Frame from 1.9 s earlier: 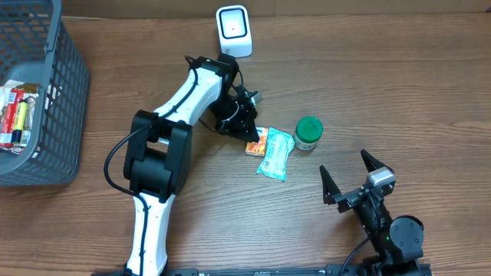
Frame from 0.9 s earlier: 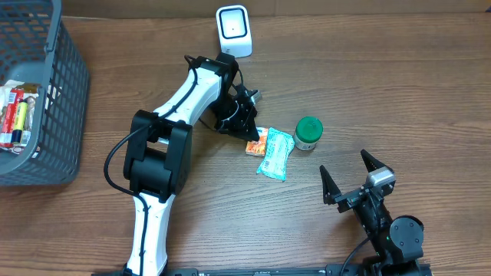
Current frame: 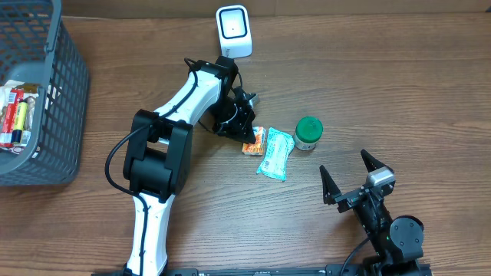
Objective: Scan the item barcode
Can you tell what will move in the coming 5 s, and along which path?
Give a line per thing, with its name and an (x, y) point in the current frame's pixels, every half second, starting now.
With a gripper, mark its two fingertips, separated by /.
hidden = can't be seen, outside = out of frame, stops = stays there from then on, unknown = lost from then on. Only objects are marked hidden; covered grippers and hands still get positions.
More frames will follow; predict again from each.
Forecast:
small orange box: (254, 141) (246, 137) (245, 136) (245, 136) (245, 136) (241, 134) (235, 133) stops
robot's left gripper: (251, 142)/(251, 142) (244, 139)/(244, 139) (242, 133)/(242, 133) (237, 131)/(237, 131) (237, 141)/(237, 141) (232, 141)/(232, 141) (226, 141)/(226, 141) (215, 138)/(215, 138) (154, 35)/(173, 34) outside outside

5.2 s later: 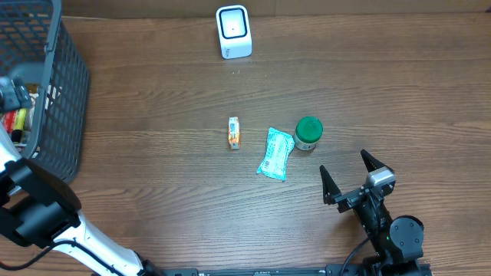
clear and beige snack bag: (15, 117) (15, 117) (15, 117) (15, 117) (13, 100) (6, 82) (65, 91) (172, 118) stops
red stick sachet: (11, 117) (11, 117) (15, 117) (20, 118) (8, 99) hidden hidden (254, 179) stops
yellow highlighter: (19, 121) (19, 121) hidden hidden hidden hidden hidden (142, 117) (232, 165) stops
robot's left gripper: outside/(20, 98) outside/(38, 107) (9, 122)/(46, 115) (30, 124)/(45, 120) (33, 114)/(36, 113) outside (30, 42)/(36, 40) (148, 106)/(153, 105) (147, 134)/(185, 131) (145, 104)/(183, 101) (153, 113)/(188, 109)

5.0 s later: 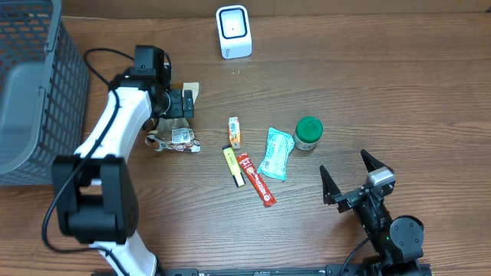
clear and beige snack bag: (172, 118) (174, 132) stops
robot's left gripper: (153, 113)/(188, 109) (155, 144)/(189, 141) (147, 115)/(184, 112) (137, 90)/(177, 87) stops
robot's right gripper: (323, 168)/(361, 152) (323, 168)/(361, 152) (323, 168)/(361, 152) (323, 168)/(361, 152) (323, 168)/(361, 152) (323, 168)/(361, 152) (323, 168)/(361, 152) (323, 168)/(361, 152) (322, 168)/(360, 152) (328, 168)/(366, 152) (336, 135)/(380, 121)

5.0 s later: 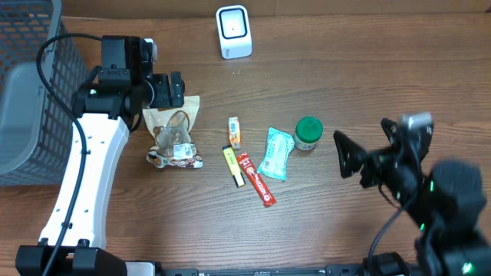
jar with green lid: (308, 133) (308, 133) (308, 133) (308, 133) (308, 133) (308, 133) (308, 133) (307, 133) (318, 136) stops
robot's right gripper: (336, 135)/(380, 121) (319, 73)/(362, 68) (303, 96)/(341, 103) (308, 104)/(342, 119) (307, 115)/(340, 129) (301, 115)/(335, 127) (292, 119)/(327, 129) (294, 129)/(328, 137) (309, 130)/(338, 138) stops

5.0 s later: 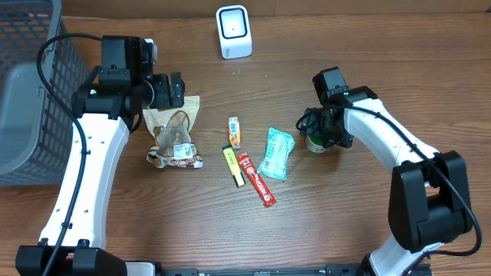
jar with green lid: (318, 136) (319, 136) (319, 136) (318, 136) (313, 138) (294, 150) (282, 155) (266, 162) (267, 155) (273, 127) (273, 55)
robot's right gripper: (307, 132)/(336, 139) (307, 135)/(335, 142) (308, 137)/(336, 144) (310, 139)/(332, 144) (300, 132)/(322, 140) (284, 145)/(303, 160) (270, 147)/(287, 165) (252, 158)/(271, 176) (251, 154)/(269, 172) (254, 130)/(273, 142) (263, 45)/(284, 55)

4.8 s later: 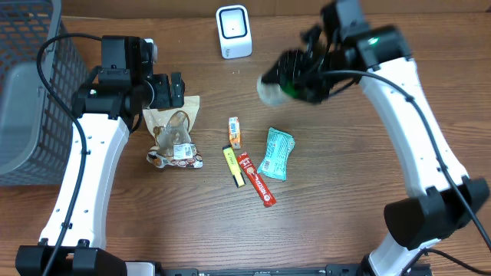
jar with green lid: (278, 89) (265, 5) hidden hidden hidden (237, 4) (277, 30) (345, 75) (363, 116) (361, 129) (360, 130)
robot's right gripper: (264, 87)/(284, 98) outside (228, 4)/(251, 3) outside (226, 11)/(246, 10) (226, 6)/(246, 5) outside (340, 66)/(365, 73) (355, 114)/(377, 122) (352, 126)/(374, 134) (348, 125)/(378, 135)

